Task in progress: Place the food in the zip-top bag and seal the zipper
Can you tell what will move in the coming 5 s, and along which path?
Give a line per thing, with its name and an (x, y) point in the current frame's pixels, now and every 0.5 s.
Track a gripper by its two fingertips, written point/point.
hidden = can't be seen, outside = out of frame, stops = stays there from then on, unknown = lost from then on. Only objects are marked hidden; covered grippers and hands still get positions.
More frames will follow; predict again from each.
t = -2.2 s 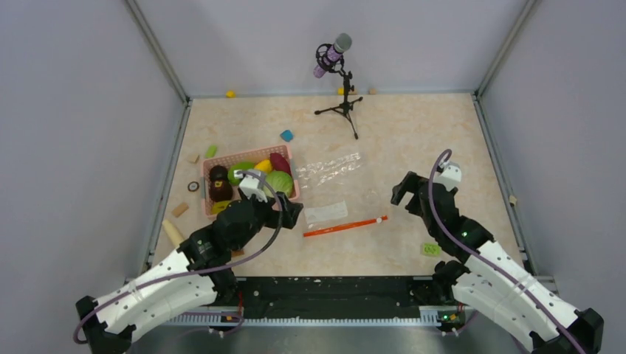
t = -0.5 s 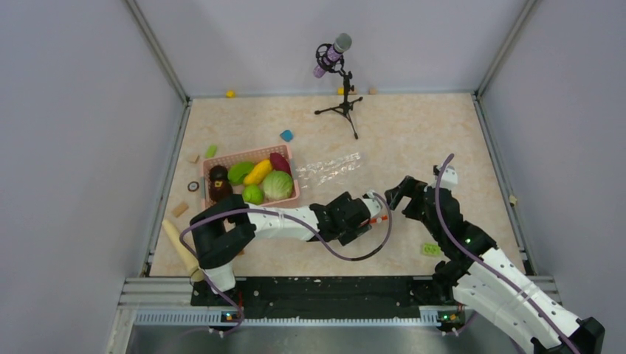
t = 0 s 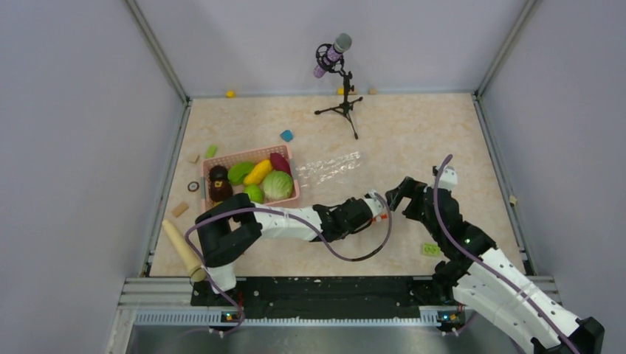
clear zip-top bag with orange zipper: (335, 194) (337, 186) (342, 175) (350, 167) (348, 172) (343, 178) (350, 181) (360, 185) (368, 191) (376, 197) (377, 201)
left gripper: (372, 212)/(375, 222) (369, 204)/(372, 211) (362, 185)/(365, 190) (355, 169)/(358, 172) (346, 171)/(348, 174) (340, 180)/(343, 183) (341, 183)/(343, 187) (339, 187)/(341, 191) (347, 178)/(356, 192) (356, 170)/(371, 192) (311, 163)/(325, 187)
right gripper: (386, 194)/(392, 210) (387, 193)/(393, 210) (388, 193)/(394, 211) (385, 194)/(394, 214) (370, 197)/(383, 214) (348, 192)/(360, 208) (358, 184)/(364, 200) (382, 179)/(383, 193) (381, 187)/(382, 198) (379, 195)/(381, 204) (374, 201)/(376, 209)

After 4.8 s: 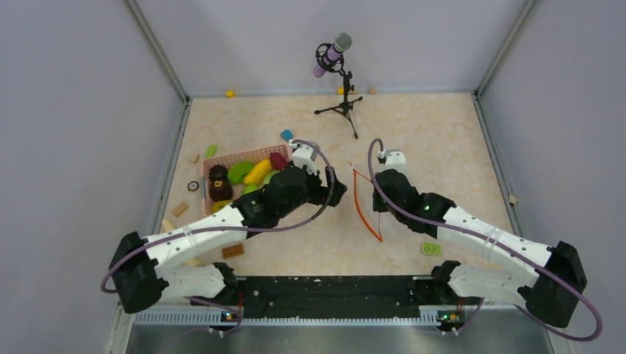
pale green cabbage: (278, 185) (278, 185) (279, 185) (280, 185) (280, 184) (285, 184) (328, 199) (359, 215) (362, 210) (355, 198) (355, 201)
left gripper: (330, 168)/(346, 190) (285, 156)/(297, 183) (275, 158)/(287, 184) (274, 165)/(284, 185) (270, 172)/(278, 187) (274, 179)/(279, 188) (316, 193)/(321, 200) (348, 204)/(352, 213) (351, 199)/(355, 207) (345, 191)/(349, 198) (348, 191)/(352, 199)
right gripper: (374, 200)/(376, 208) (373, 201)/(375, 209) (372, 201)/(374, 209) (372, 202)/(375, 210) (375, 203)/(378, 212) (374, 203)/(377, 213) (373, 203)/(376, 212) (373, 201)/(376, 208) (376, 200)/(379, 208) (370, 199)/(372, 203) (362, 196)/(363, 199)

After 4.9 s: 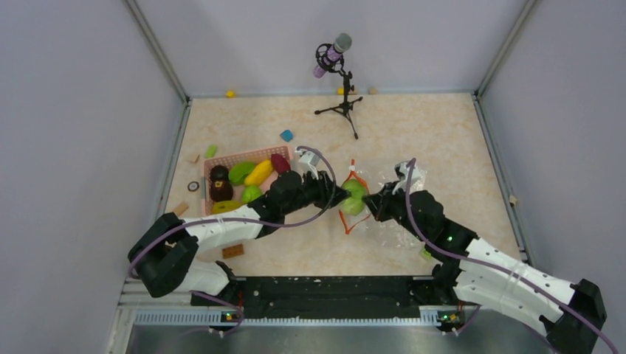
clear zip-top bag with orange zipper: (385, 205) (376, 204) (374, 203) (371, 202) (369, 200) (366, 199) stops
pale green cabbage: (353, 197) (360, 214) (363, 214) (365, 213) (367, 212) (370, 212) stops
left gripper: (346, 189)/(350, 197) (349, 200)/(354, 209) (327, 195)/(330, 207) (305, 190)/(306, 204) (283, 185)/(283, 202) (262, 180)/(259, 199) (240, 175)/(235, 197) (234, 175)/(228, 197) stops
right gripper: (363, 199)/(365, 201) (357, 187)/(359, 191) stops

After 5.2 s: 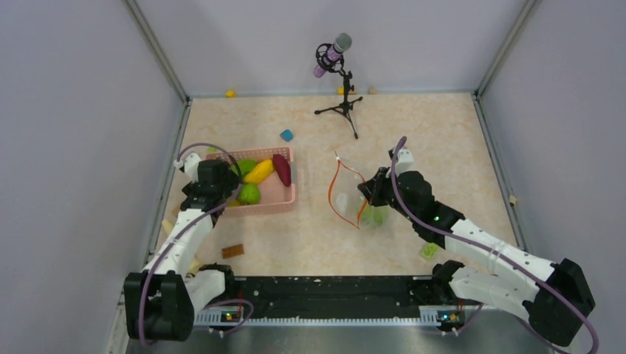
dark red apple: hidden hidden (224, 187) (227, 184) (244, 176) (292, 190) (325, 196) (350, 192) (357, 201) (359, 210) (359, 211)
left gripper: (238, 175)/(227, 196) (237, 173)/(224, 194) (235, 174)/(223, 194) (236, 173)/(227, 191) (248, 169)/(247, 185) (289, 182)/(293, 199) (321, 186)/(328, 204) (346, 183)/(352, 201) (353, 188)/(358, 207) (350, 190)/(355, 209) (328, 175)/(332, 195)

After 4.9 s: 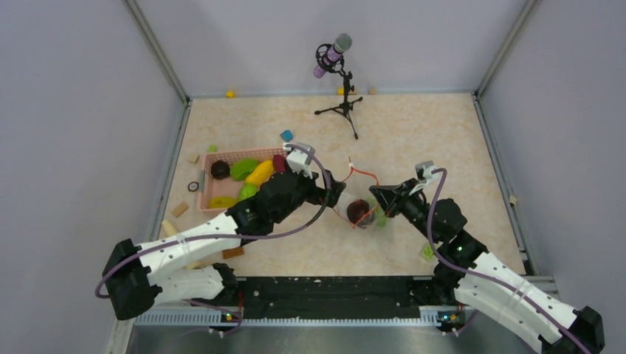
clear zip-top bag with orange zipper: (361, 199) (361, 199) (362, 199) (362, 199) (362, 199) (362, 199) (362, 199) (362, 200) (361, 201) (356, 203) (341, 207)
pale green cabbage: (376, 212) (376, 212) (376, 212) (376, 212) (376, 212) (376, 212) (376, 212) (376, 212) (376, 212) (368, 215) (347, 224)
dark red apple: (359, 211) (359, 211) (360, 212) (360, 212) (360, 212) (360, 212) (360, 212) (360, 213) (360, 214) (354, 215) (335, 219)
bright green lime: (249, 195) (249, 195) (249, 195) (250, 195) (252, 195) (254, 195) (256, 188) (272, 183) (312, 193) (338, 195) (336, 181)
left gripper: (338, 180)/(341, 199) (259, 141)/(275, 169) (253, 161)/(262, 180) (256, 175)/(252, 197) (265, 183)/(244, 200) (266, 184)/(245, 200) (266, 177)/(247, 194) (280, 173)/(266, 189) (322, 185)/(311, 203) (349, 189)/(341, 208) (346, 176)/(341, 197)

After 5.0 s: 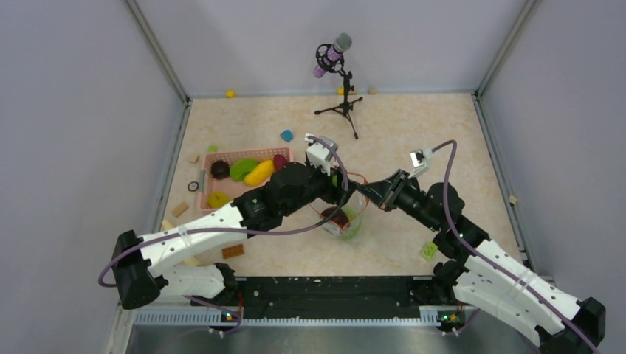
clear zip-top bag with orange zipper: (341, 207) (353, 205) (368, 203) (380, 200) stops
pale green cabbage: (347, 224) (358, 226) (366, 226) (369, 225) stops
dark red apple: (335, 219) (347, 217) (360, 216) (370, 215) stops
bright green lime: (336, 181) (337, 194) (365, 195) (376, 196) stops
yellow corn-shaped vegetable: (258, 173) (258, 173) (258, 173) (259, 173) (261, 173) (262, 173) (265, 173) (269, 174) (272, 173) (272, 171) (266, 175)
olive-yellow fruit: (221, 200) (221, 200) (221, 200) (221, 200) (221, 200) (221, 200) (221, 201) (221, 201) (228, 204) (231, 207) (225, 216)
left gripper: (346, 176)/(341, 197) (350, 178)/(349, 203) (327, 167)/(334, 194) (293, 158)/(304, 187) (276, 153)/(289, 180) (260, 147)/(275, 173) (254, 145)/(270, 170) (259, 147)/(273, 171) (265, 146)/(274, 169) (269, 149)/(274, 169) (264, 155)/(268, 173)
right gripper: (357, 186)/(359, 189) (362, 190)/(364, 193) (387, 187)/(389, 191) (401, 185)/(403, 189) stops

